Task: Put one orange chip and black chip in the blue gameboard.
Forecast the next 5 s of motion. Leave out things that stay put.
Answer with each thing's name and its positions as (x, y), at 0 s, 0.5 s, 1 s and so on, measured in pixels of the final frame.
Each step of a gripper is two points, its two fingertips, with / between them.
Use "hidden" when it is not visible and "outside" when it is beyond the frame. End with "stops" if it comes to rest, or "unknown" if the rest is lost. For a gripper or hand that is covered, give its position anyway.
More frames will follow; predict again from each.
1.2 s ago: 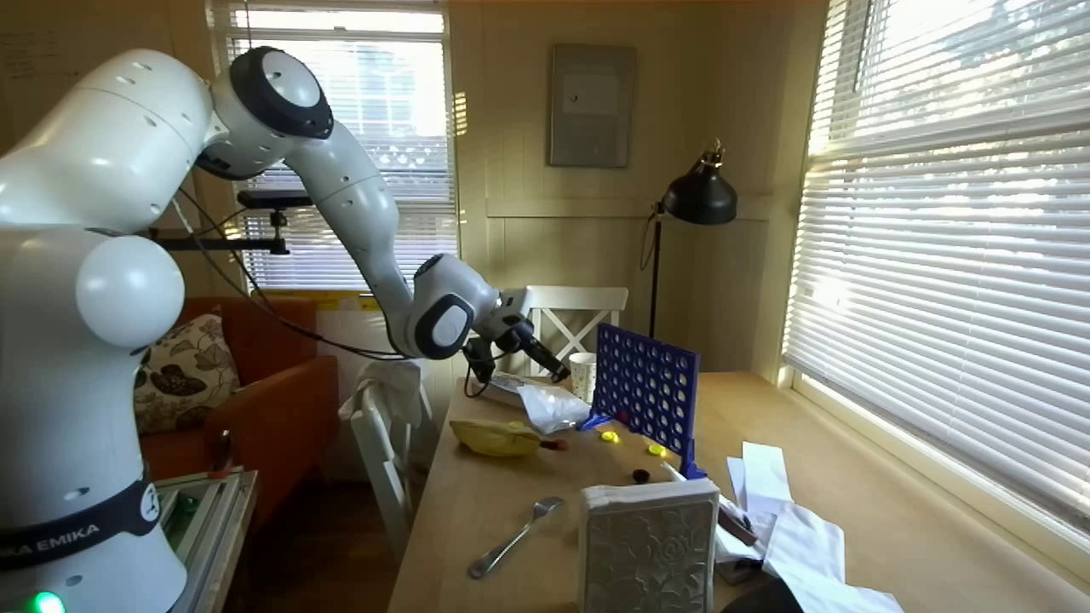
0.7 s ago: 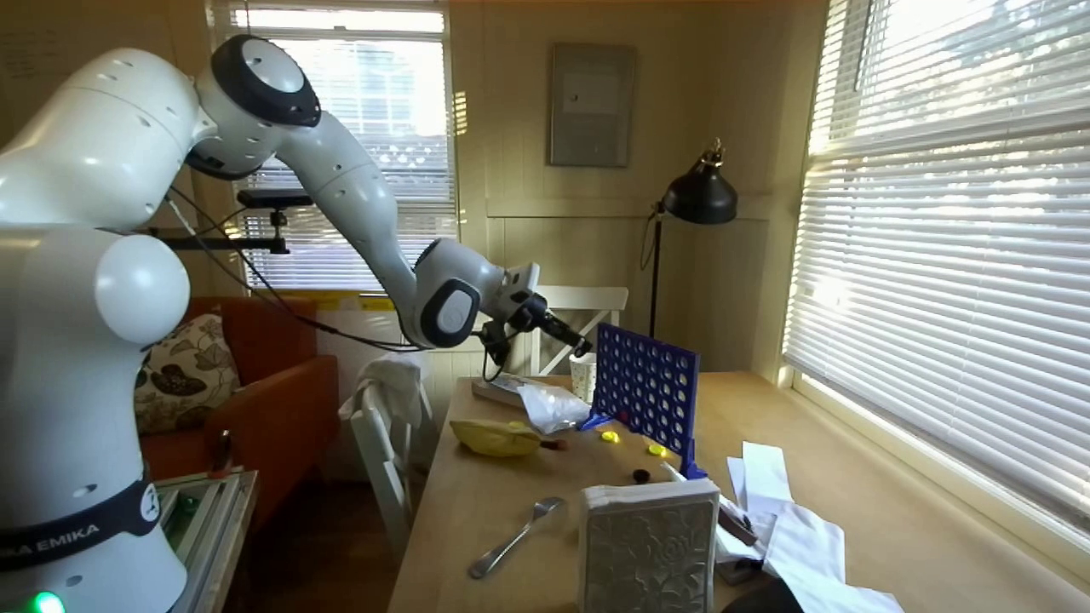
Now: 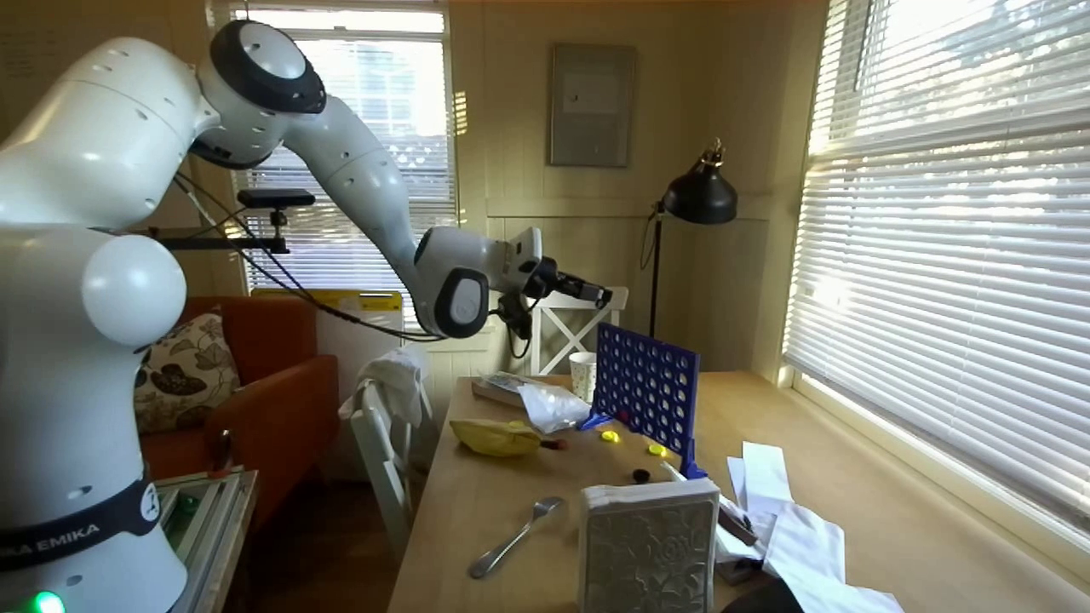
black chip: (603, 298) (607, 303) (612, 308) (618, 316) (615, 318) (617, 319) stops
gripper: (608, 295)/(601, 291) (612, 294)/(603, 290) (617, 303)/(608, 297) (623, 313)/(614, 307) stops

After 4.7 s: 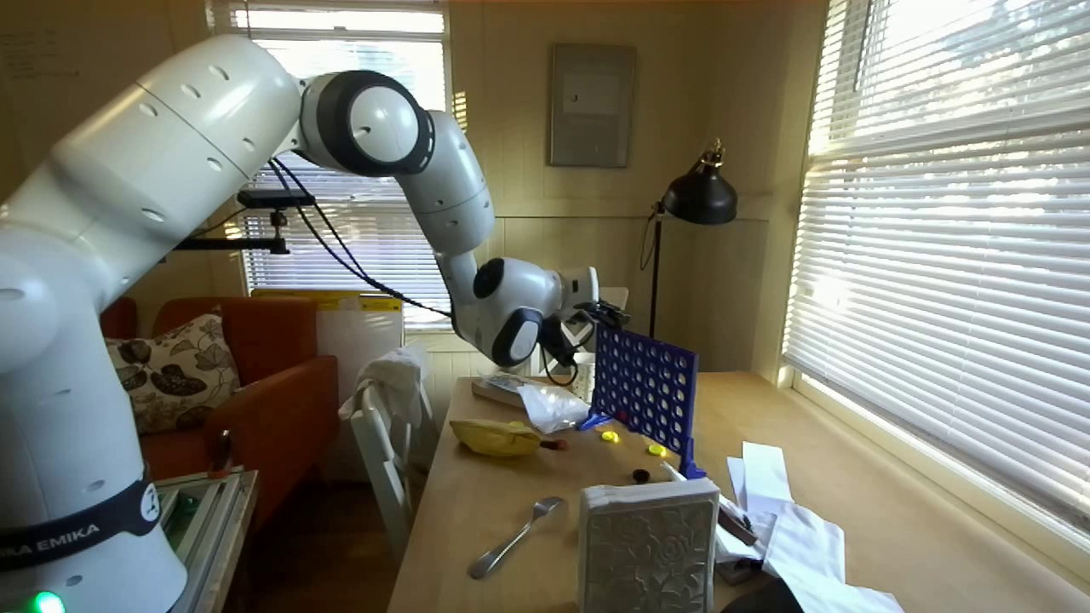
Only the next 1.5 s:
black chip: (620, 327) (630, 368) (646, 441) (640, 441)
gripper: (625, 318)/(616, 312) (627, 321)/(612, 310) (629, 323)/(603, 304) (635, 304)/(609, 288)

